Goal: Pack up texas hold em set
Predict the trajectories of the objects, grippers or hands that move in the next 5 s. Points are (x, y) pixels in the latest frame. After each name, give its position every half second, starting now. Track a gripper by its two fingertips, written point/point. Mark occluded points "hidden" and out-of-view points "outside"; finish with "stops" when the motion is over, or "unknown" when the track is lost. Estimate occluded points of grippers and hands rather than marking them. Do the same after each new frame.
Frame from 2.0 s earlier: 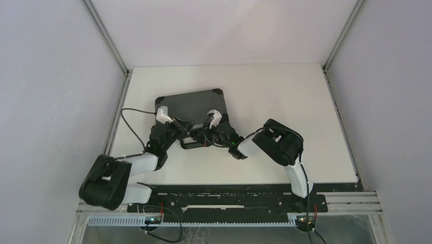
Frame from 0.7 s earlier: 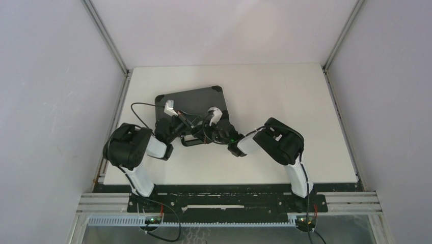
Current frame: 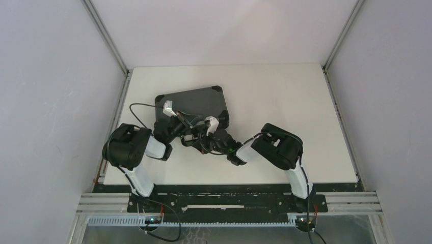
dark gray poker case: (191, 112) (191, 112) (191, 111) (191, 110) (190, 108) (189, 106) (189, 105) (189, 104) (190, 99) (197, 102) (205, 107)
robot's left gripper: (201, 116)/(201, 116) (201, 116)/(201, 116) (200, 116)/(200, 116) (199, 115)/(199, 115) (195, 112)/(195, 112) (195, 118)/(195, 118) (191, 131)/(191, 131) (176, 101)/(176, 101) (174, 106)/(174, 106) stops
robot's right gripper: (193, 144)/(193, 144) (200, 147)/(200, 147) (194, 143)/(194, 143) (194, 138)/(194, 138) (192, 125)/(192, 125) (193, 125)/(193, 125) (193, 125)/(193, 125) (189, 124)/(196, 122) (194, 119)/(204, 115) (203, 121)/(207, 119) (216, 128)/(220, 127)

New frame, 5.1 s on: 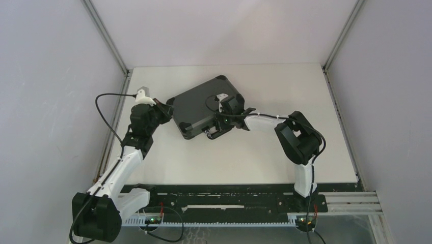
dark gray poker case: (206, 107) (212, 123) (215, 132) stops
robot's left gripper: (173, 106)/(173, 106) (191, 98)/(191, 98) (211, 108)/(211, 108) (224, 120)/(224, 120) (225, 128)/(225, 128) (225, 129)/(225, 129) stops
robot's right gripper: (217, 130)/(221, 129) (219, 149)/(223, 148) (221, 166)/(232, 160) (244, 178)/(244, 178) (230, 172)/(230, 172) (224, 166)/(224, 166) (222, 154)/(222, 154) (222, 155)/(222, 155) (220, 153)/(220, 153) stops

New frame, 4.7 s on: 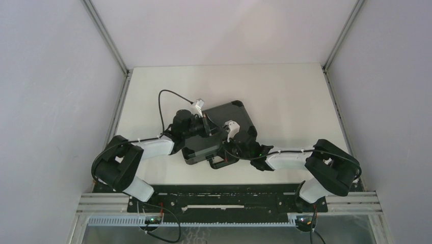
robot's right gripper: (217, 152)/(217, 152) (217, 147)/(217, 147) (224, 167)/(224, 167) (219, 169)/(219, 169) (226, 167)/(226, 167) (224, 167)/(224, 167) (230, 165)/(230, 165) (229, 165)/(229, 165) (227, 164)/(227, 164) (226, 157)/(226, 157) (224, 153)/(224, 153)

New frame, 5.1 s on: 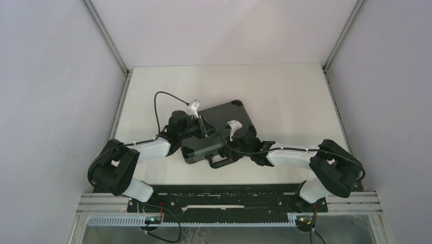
robot's right gripper: (224, 153)/(224, 153) (217, 156)/(217, 156) (217, 157)/(217, 157) (225, 150)/(225, 150) (227, 170)/(227, 170) (220, 169)/(220, 169) (224, 166)/(224, 166) (231, 163)/(231, 163) (225, 153)/(225, 153) stops

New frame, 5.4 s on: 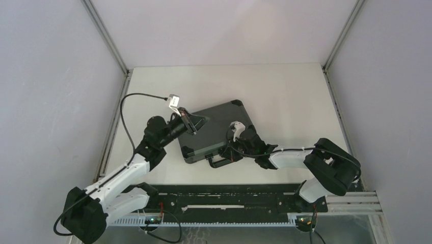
robot's left gripper: (210, 118)/(210, 118) (224, 130)/(224, 130) (222, 129)/(222, 129) (221, 130)/(221, 130) (221, 129)/(221, 129) stops
robot's right gripper: (222, 154)/(222, 154) (224, 154)/(224, 154) (225, 153)/(225, 153) (222, 154)/(222, 154) (220, 155)/(220, 155) (214, 150)/(214, 150) (218, 144)/(221, 143) (230, 153)/(236, 153) (222, 156)/(226, 156) stops

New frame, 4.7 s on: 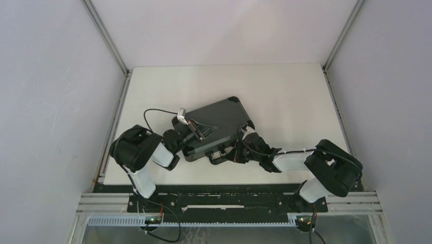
dark gray poker case: (213, 129) (213, 129) (213, 129) (213, 129) (213, 129) (213, 129) (209, 127) (205, 124) stops
robot's right gripper: (225, 158)/(225, 158) (224, 154)/(224, 154) (218, 141)/(218, 141) (230, 174)/(230, 174) (222, 167)/(222, 167) (221, 162)/(221, 162) (220, 158)/(220, 158) (220, 154)/(220, 154) (216, 141)/(216, 141) (214, 136)/(214, 136) (212, 120)/(212, 120)

